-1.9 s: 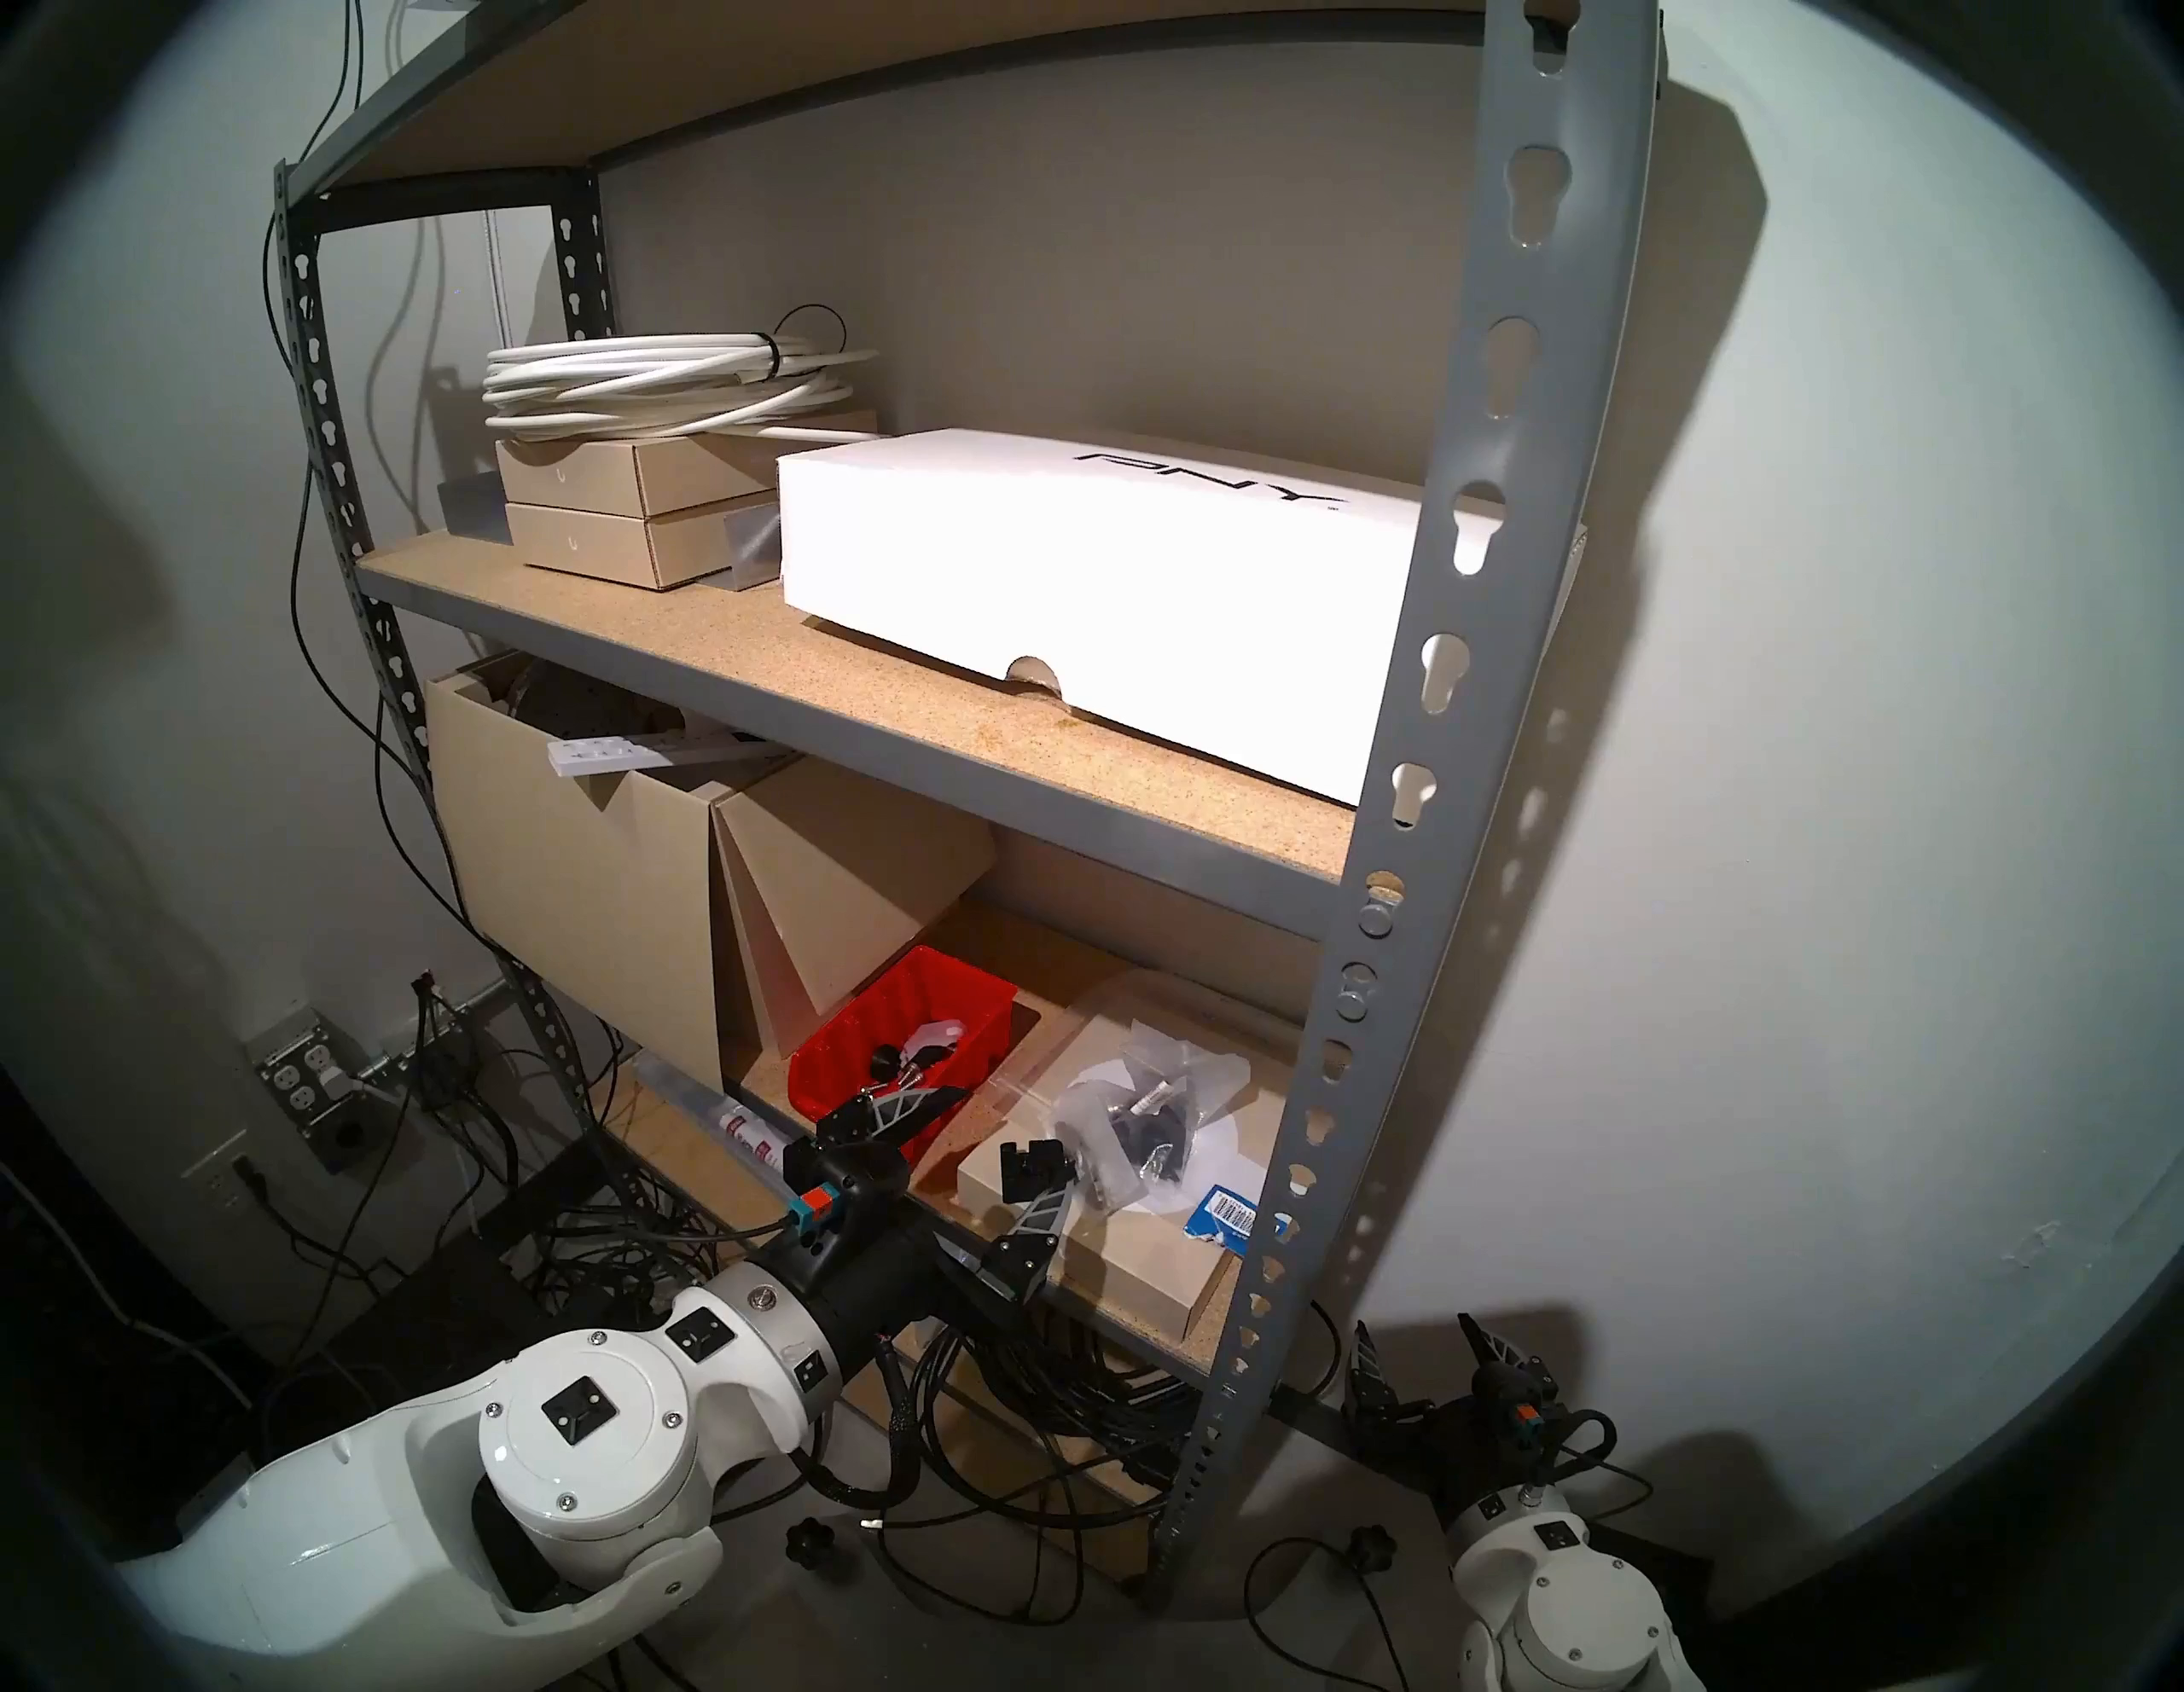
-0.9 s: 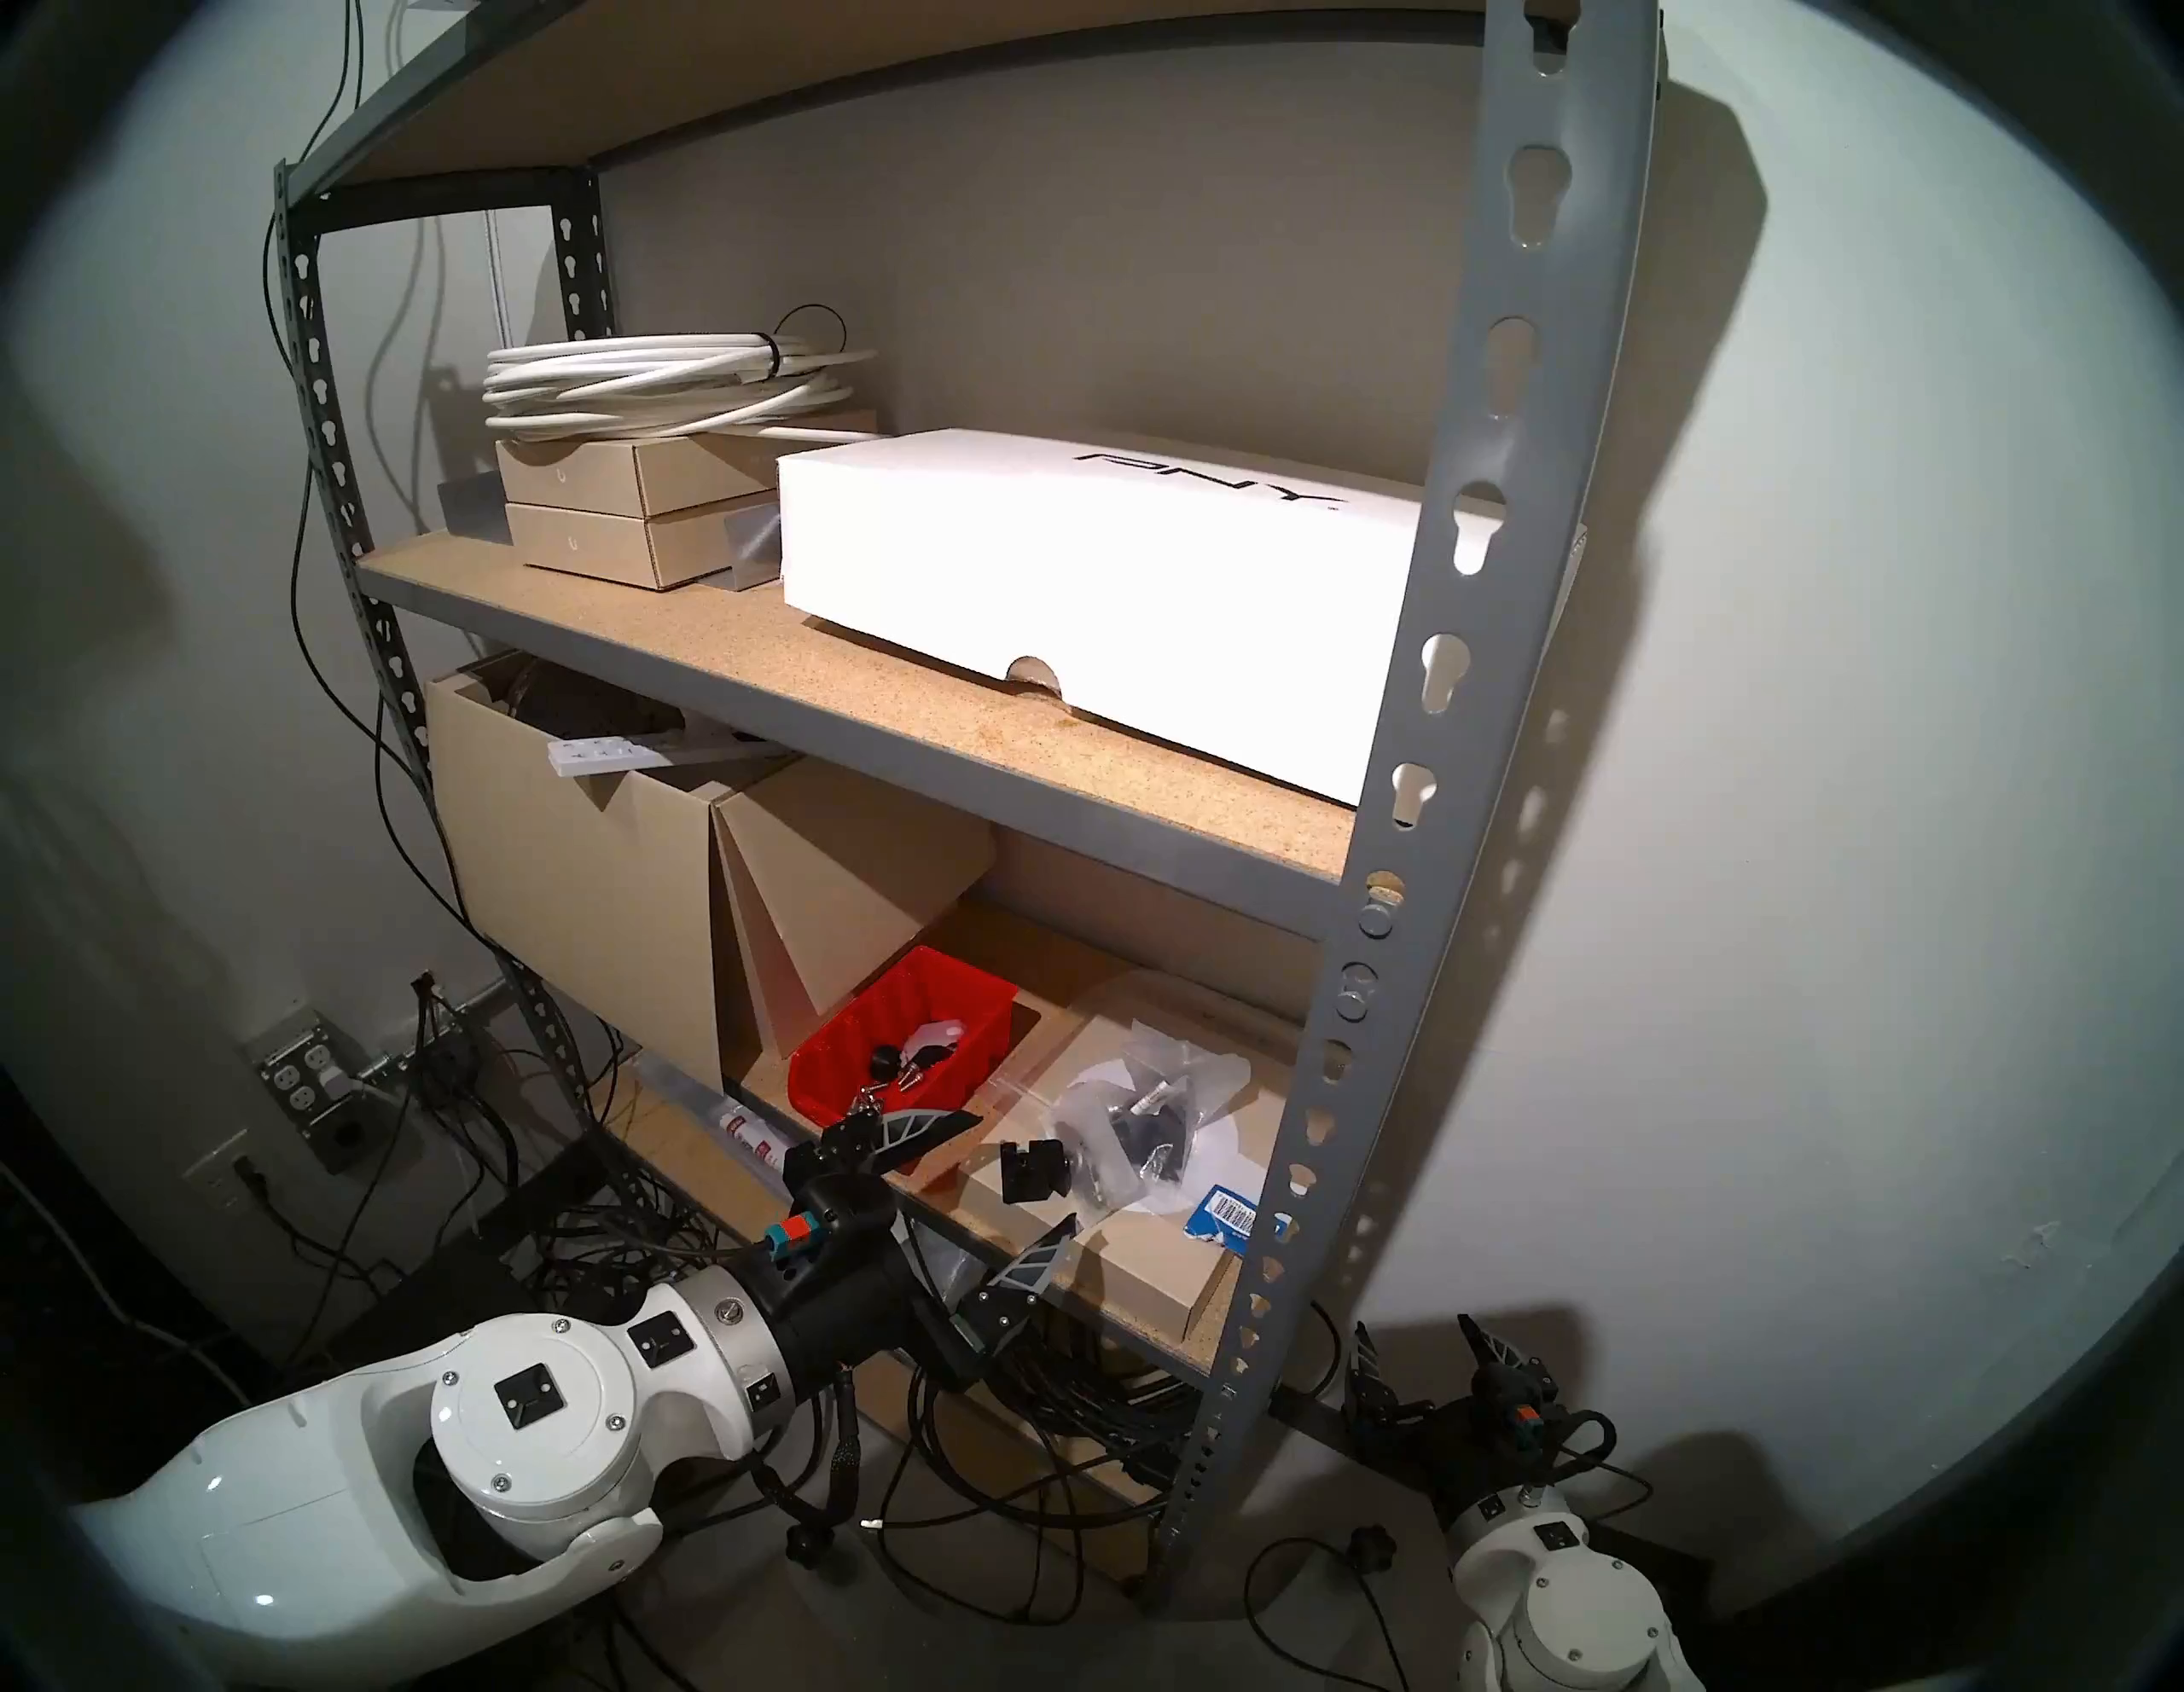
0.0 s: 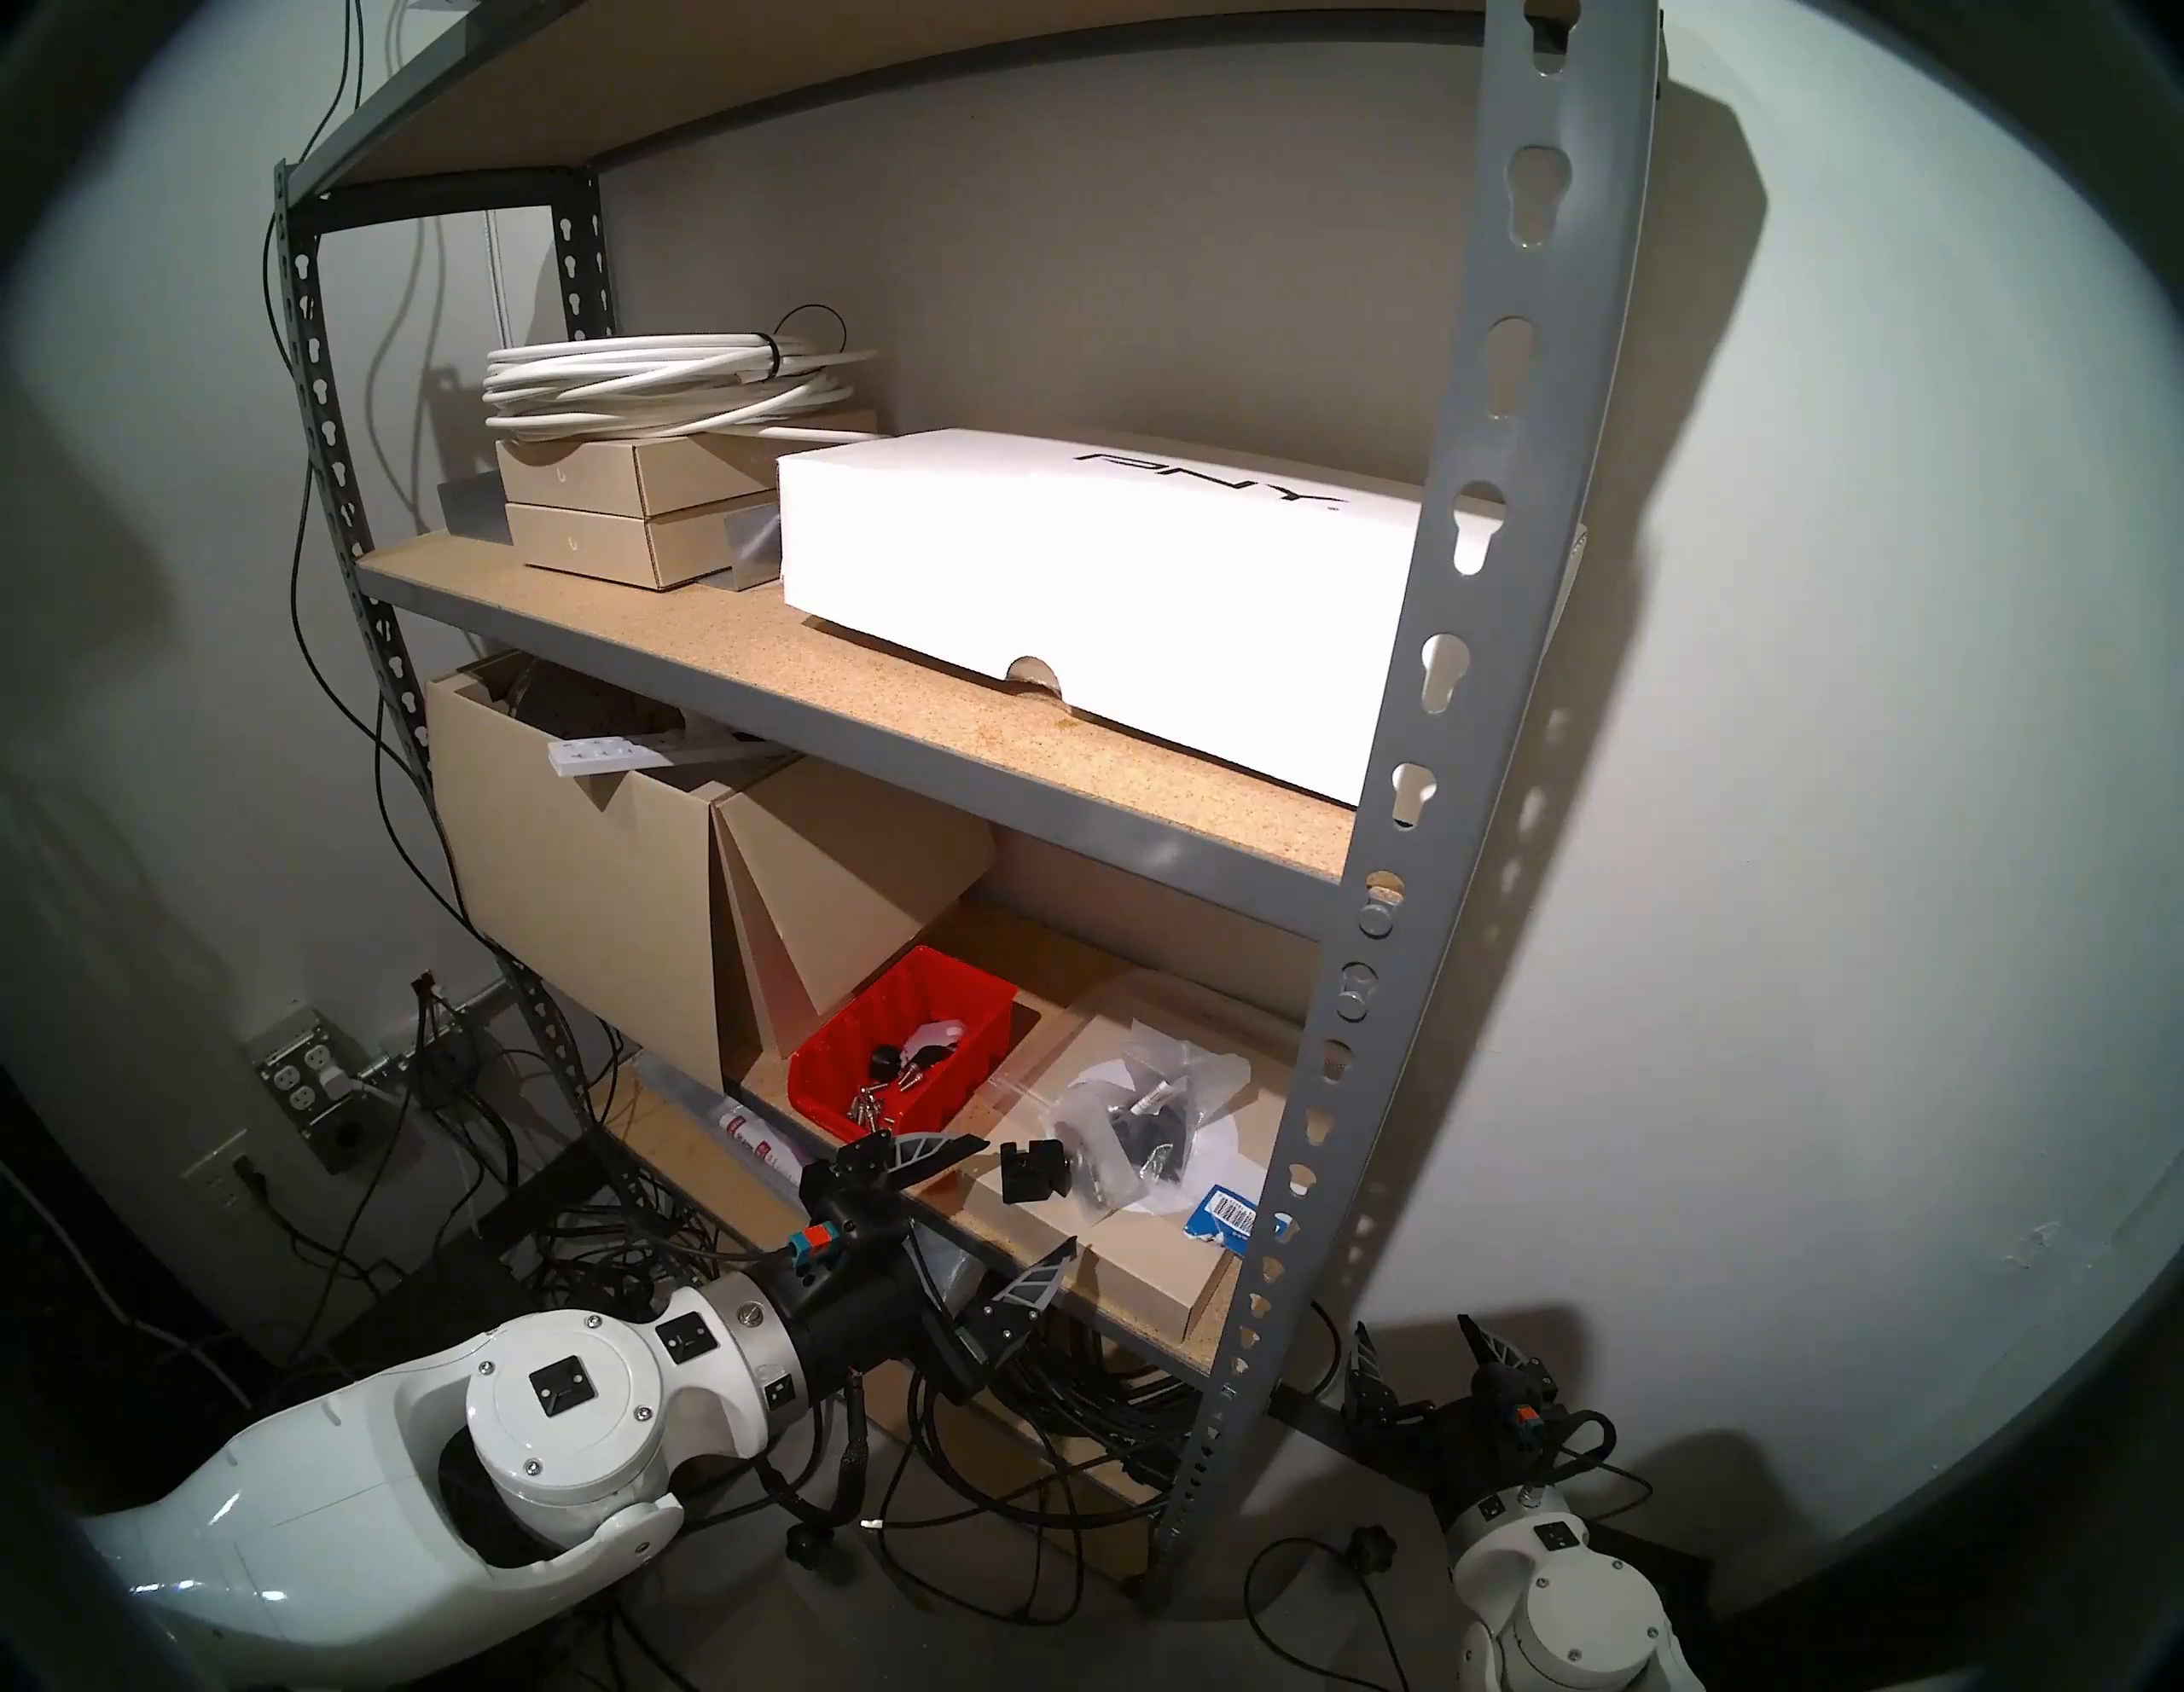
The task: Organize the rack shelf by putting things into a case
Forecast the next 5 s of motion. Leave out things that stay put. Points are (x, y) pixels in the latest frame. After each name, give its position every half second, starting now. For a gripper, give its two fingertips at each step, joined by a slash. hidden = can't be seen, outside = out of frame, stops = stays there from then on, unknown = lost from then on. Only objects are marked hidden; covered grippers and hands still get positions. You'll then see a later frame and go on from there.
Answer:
small black plastic part: (1034, 1170) (1034, 1170) (1034, 1170) (1034, 1170) (1034, 1170) (1034, 1170) (1033, 1165) (1031, 1158) (1026, 1143) (1020, 1126) (966, 1061)
robot's left gripper: (985, 1141)/(1070, 1232) (992, 1134)/(1073, 1223) (1001, 1125)/(1082, 1210) (999, 1120)/(1079, 1203) (1000, 1129)/(1078, 1210) (1002, 1118)/(1075, 1191) (1003, 1119)/(1071, 1188) (1012, 1120)/(1068, 1175) (1020, 1125)/(1056, 1159) (1016, 1105)/(1045, 1131) (953, 1043)/(983, 1066)

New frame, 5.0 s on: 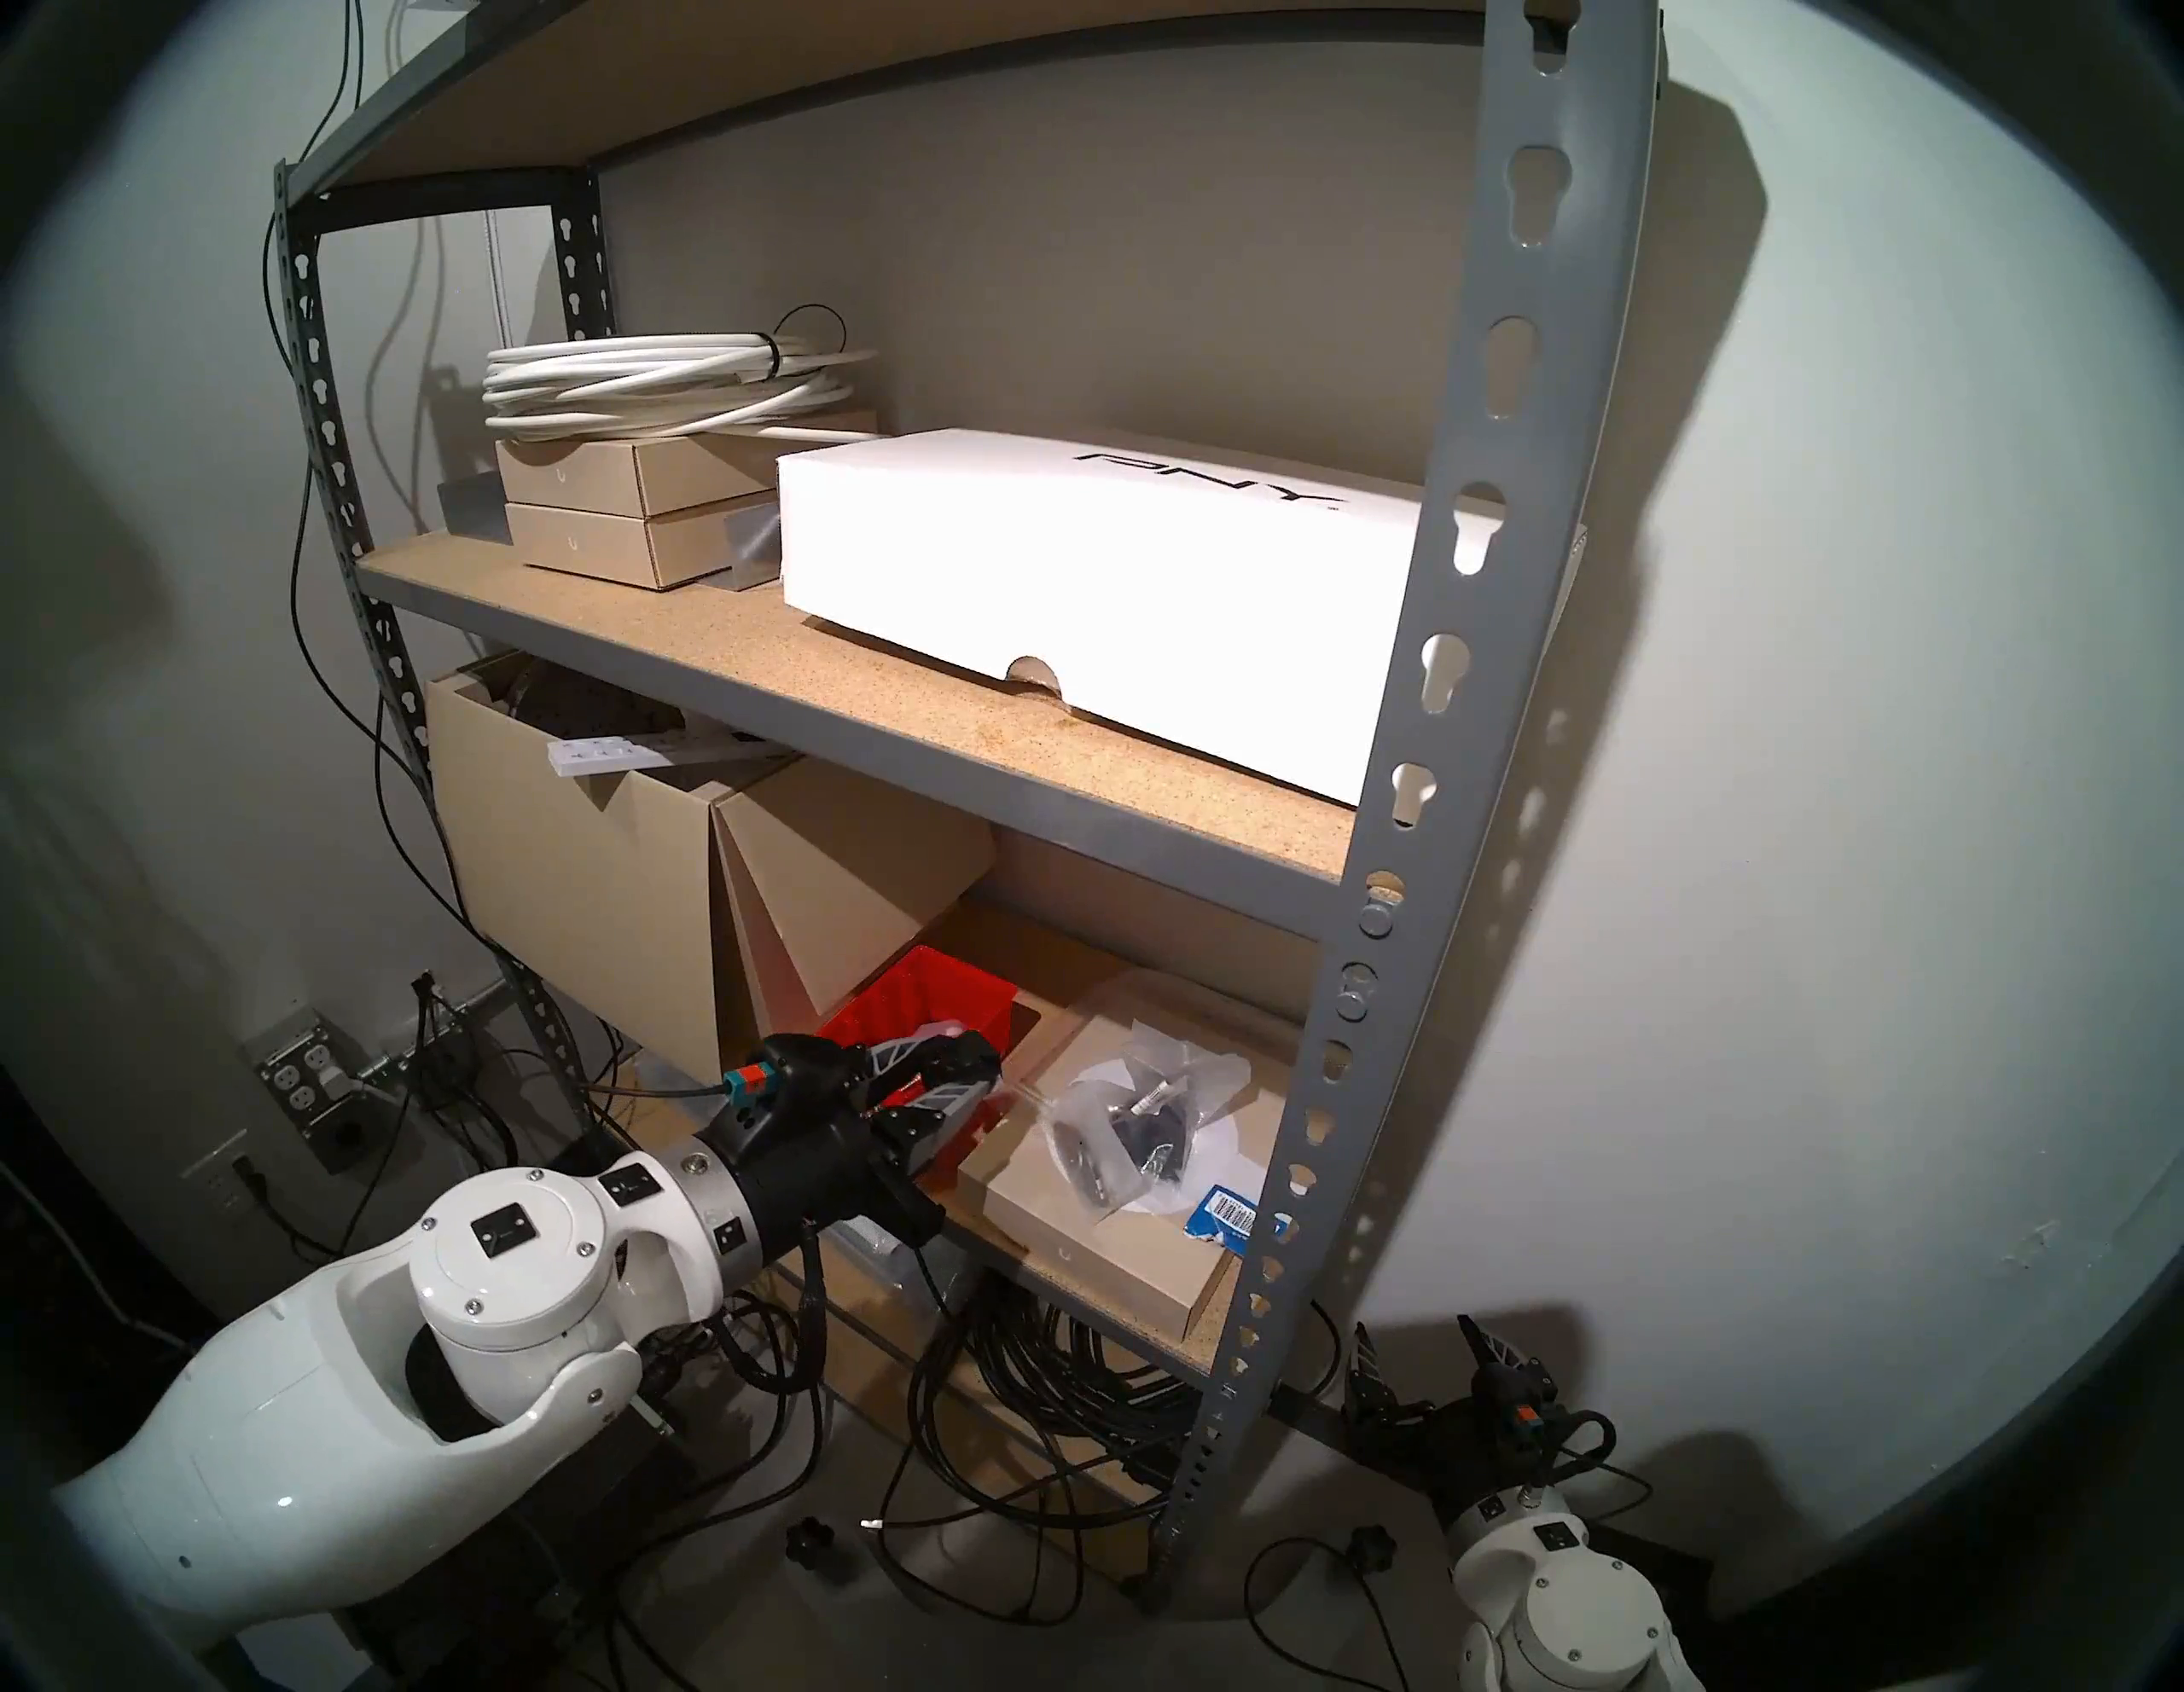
small black plastic part: (966, 1061) (897, 1030) (876, 1035) (875, 1047) (888, 1044) (896, 1032) (903, 1025) (888, 1053) hidden hidden hidden
robot's left gripper: (953, 1043)/(983, 1066) (886, 1019)/(915, 1040) (855, 1014)/(881, 1033) (870, 1035)/(895, 1053) (887, 1030)/(911, 1048) (889, 1016)/(913, 1034) (898, 1005)/(925, 1026) (893, 990)/(935, 1021) (911, 963)/(954, 997) (966, 982)/(1017, 1032) (1012, 1023)/(1074, 1096)

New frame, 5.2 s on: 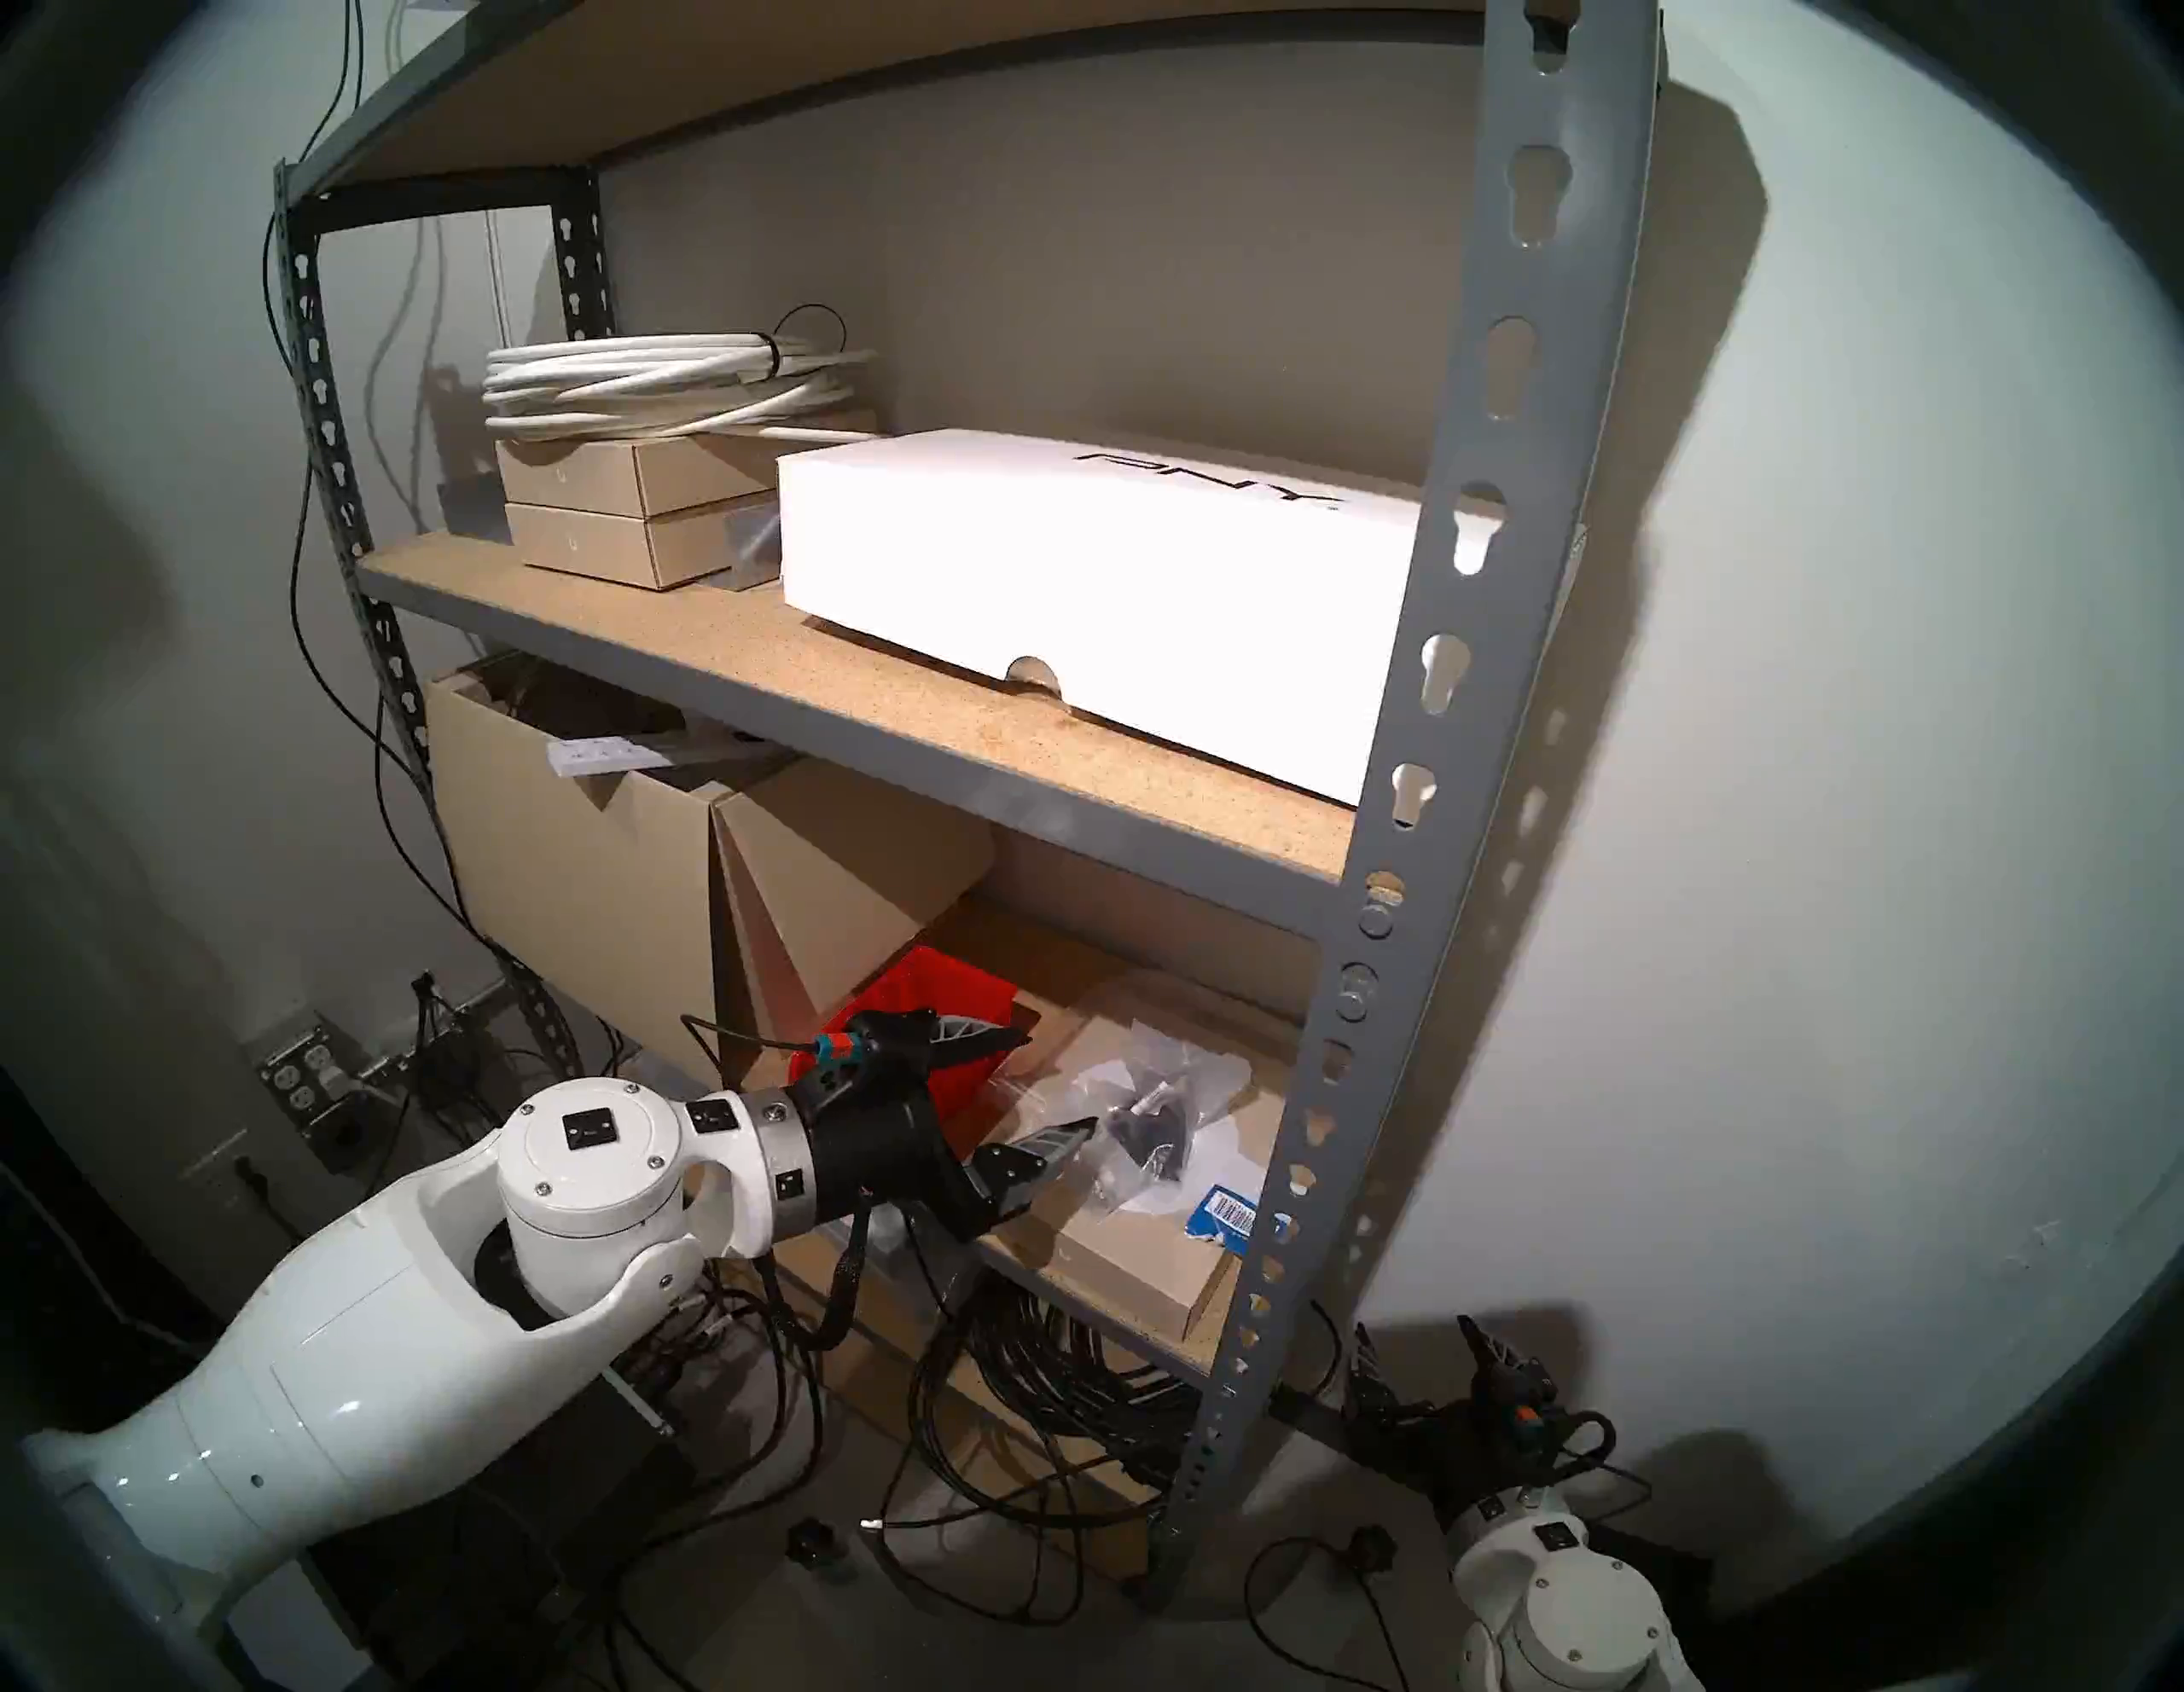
small clear bag of parts: (1089, 1146) (1089, 1146) (1089, 1146) (1089, 1146) (1089, 1146) (1084, 1143) (1072, 1126) (1036, 1096) (972, 1073) (908, 1051) (916, 1032)
robot's left gripper: (1027, 1040)/(1089, 1115) (1042, 1066)/(1104, 1143) (1041, 1098)/(1102, 1173) (1043, 1084)/(1104, 1156) (1071, 1104)/(1113, 1154) (1087, 1127)/(1091, 1132) (1072, 1108)/(1074, 1111) (1008, 1048)/(1010, 1051) (914, 1015)/(917, 1017) (893, 1018)/(896, 1020) (898, 998)/(900, 1000)

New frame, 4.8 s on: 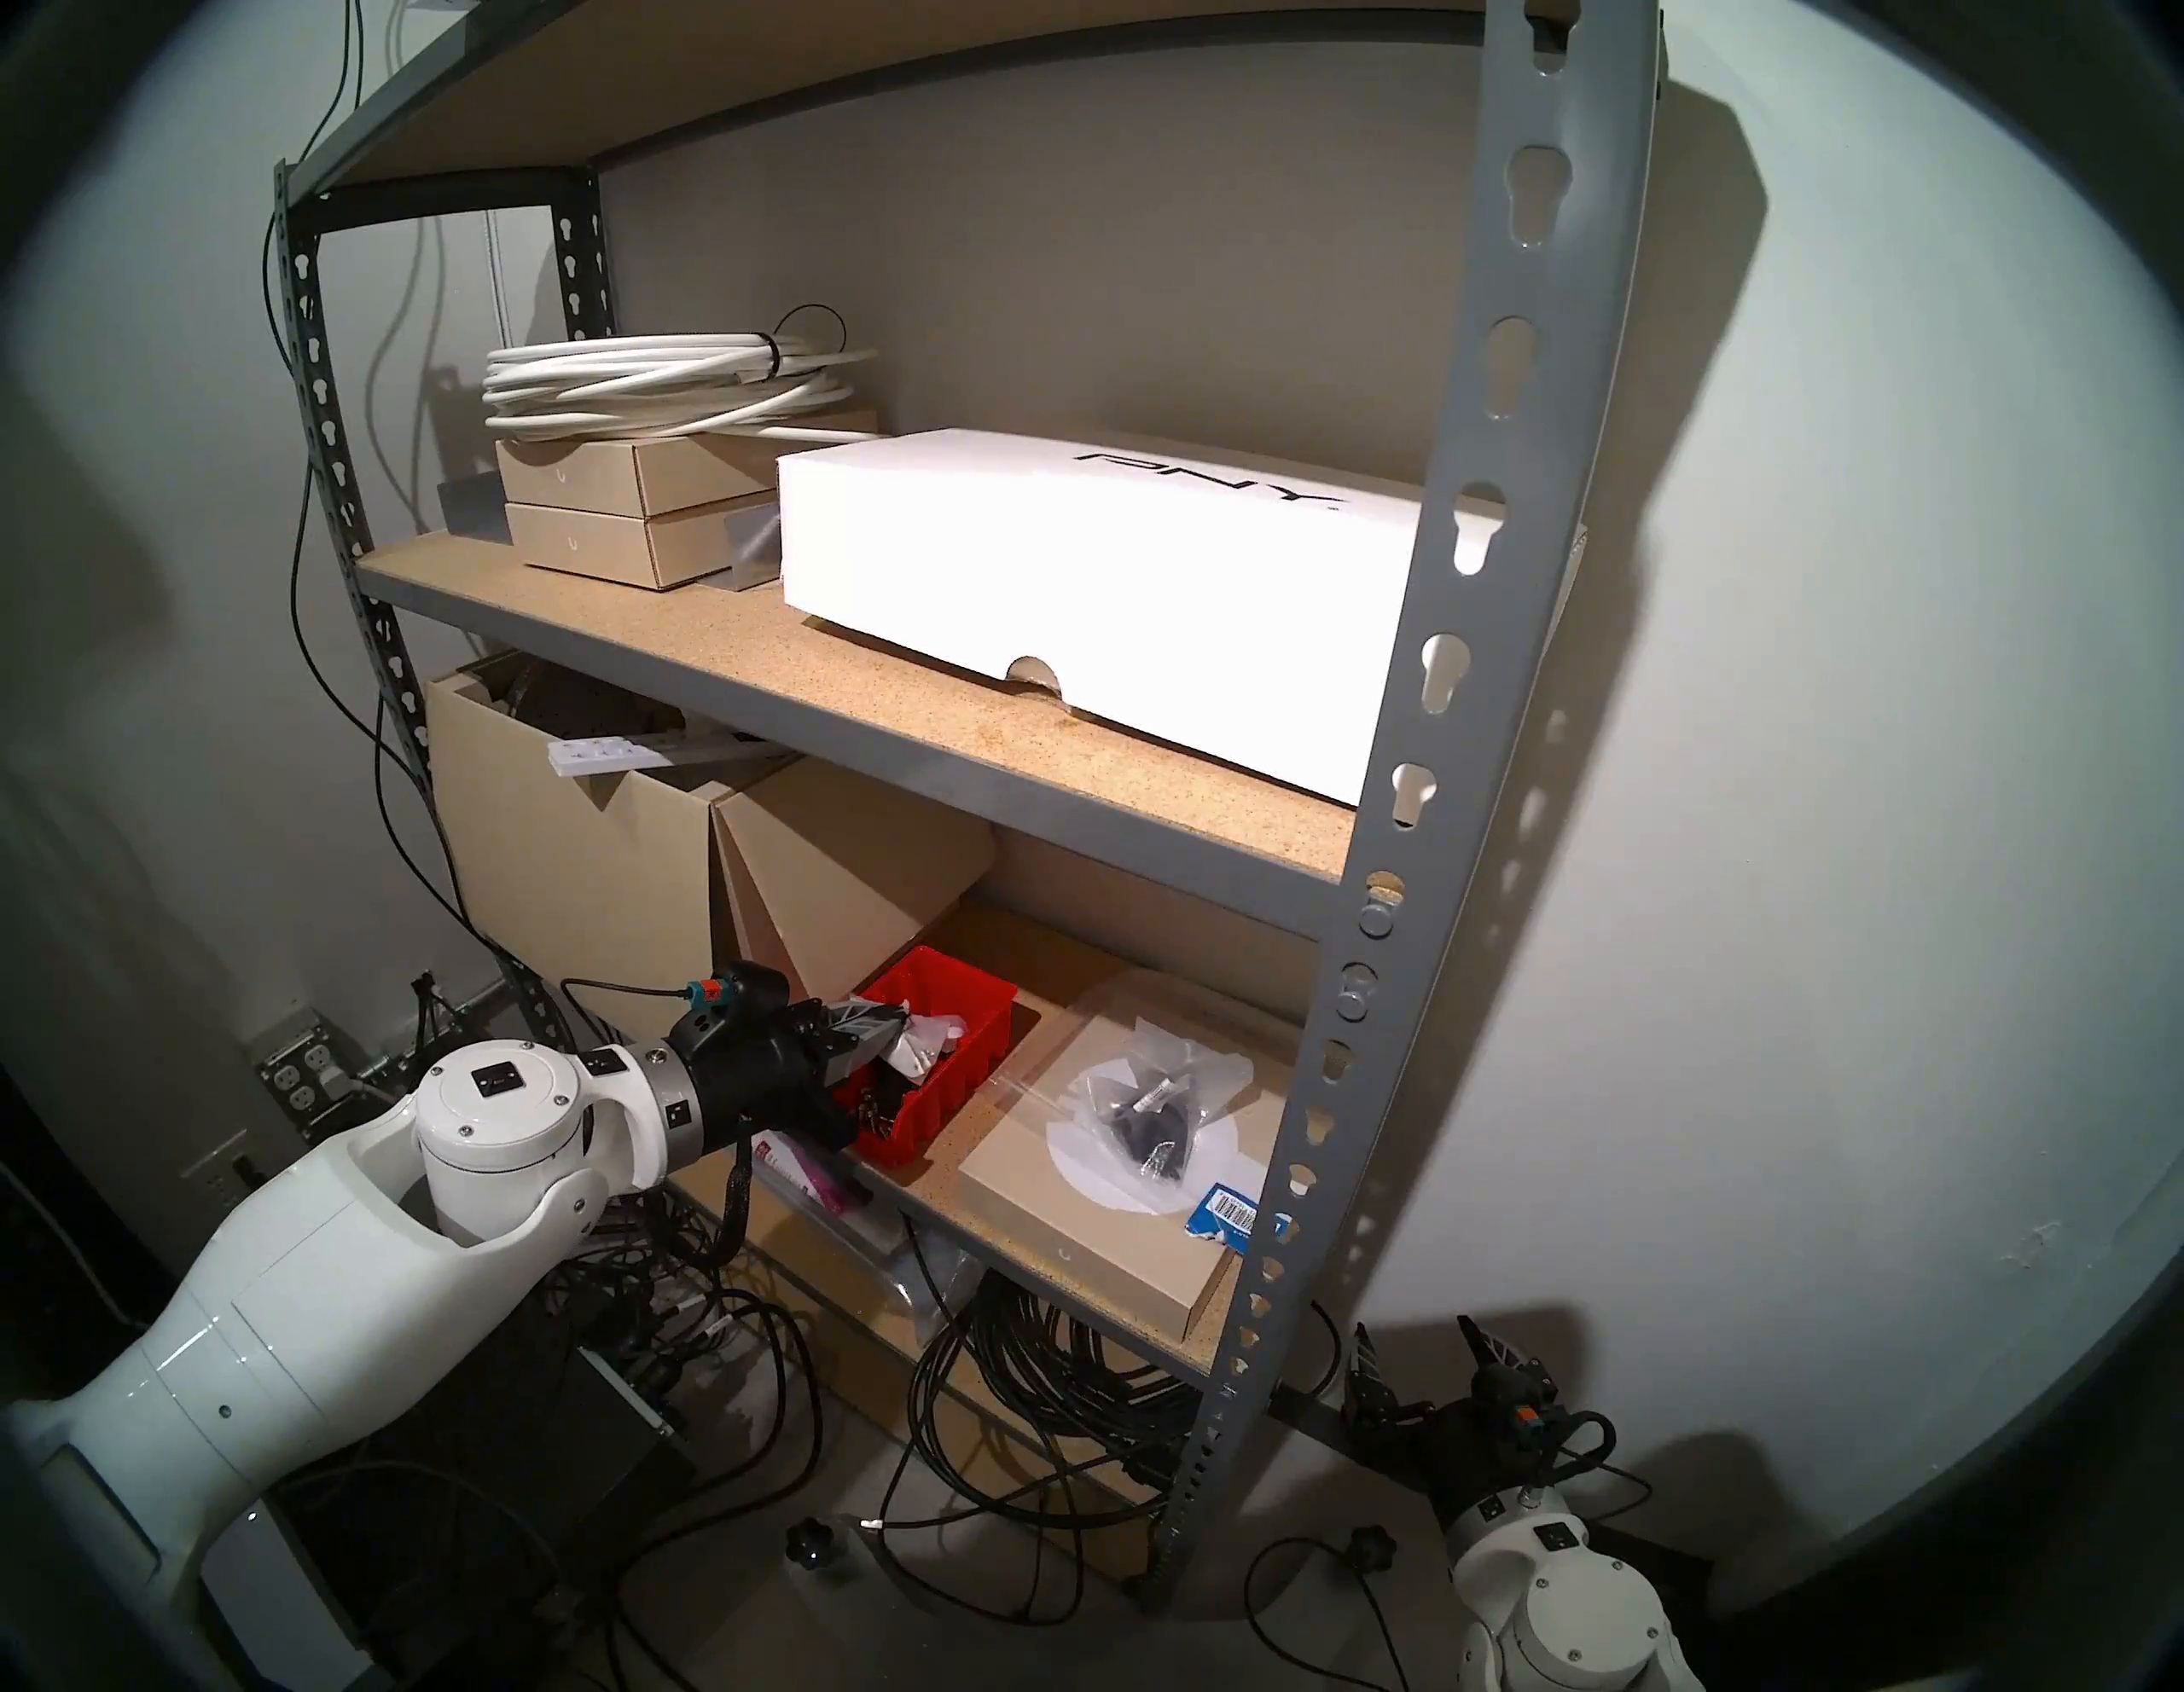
robot's left gripper: (899, 1012)/(901, 1014) (905, 991)/(907, 993) (929, 984)/(932, 986) (937, 979)/(939, 981) (928, 984)/(930, 986) (926, 979)/(939, 991) (905, 943)/(961, 993) (916, 930)/(958, 969) (949, 968)/(998, 1019) (1023, 1004)/(1080, 1070) (1074, 1027)/(1138, 1101)

